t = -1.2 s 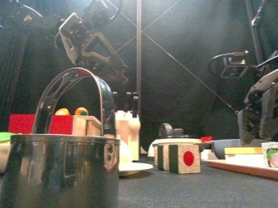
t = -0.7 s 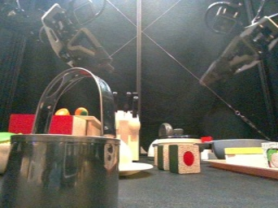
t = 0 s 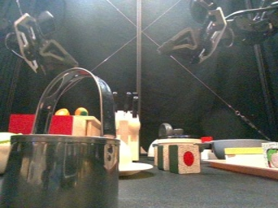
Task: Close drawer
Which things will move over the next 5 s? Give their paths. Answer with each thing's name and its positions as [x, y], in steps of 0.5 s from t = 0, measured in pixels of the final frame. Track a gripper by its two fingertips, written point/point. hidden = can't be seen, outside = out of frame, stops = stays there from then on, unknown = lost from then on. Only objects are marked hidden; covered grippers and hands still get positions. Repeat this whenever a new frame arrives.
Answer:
wooden drawer with red front: [48, 130] [48, 130] [48, 130] [48, 130] [48, 130] [48, 130] [49, 130] [51, 130] [59, 131] [66, 132] [66, 132]
robot's left gripper: [71, 59]/[69, 53] [69, 91]/[71, 87] [68, 107]/[71, 104] [66, 113]/[69, 111] [64, 114]/[67, 113] stops
robot's right gripper: [171, 47]/[171, 48] [131, 57]/[131, 58] [84, 76]/[85, 77] [58, 92]/[59, 93] [49, 104]/[50, 105] [52, 109]/[53, 110] [56, 109]/[57, 110] [54, 108]/[55, 109] [61, 111]/[62, 112] [67, 112]/[68, 112] [69, 112]/[70, 112]

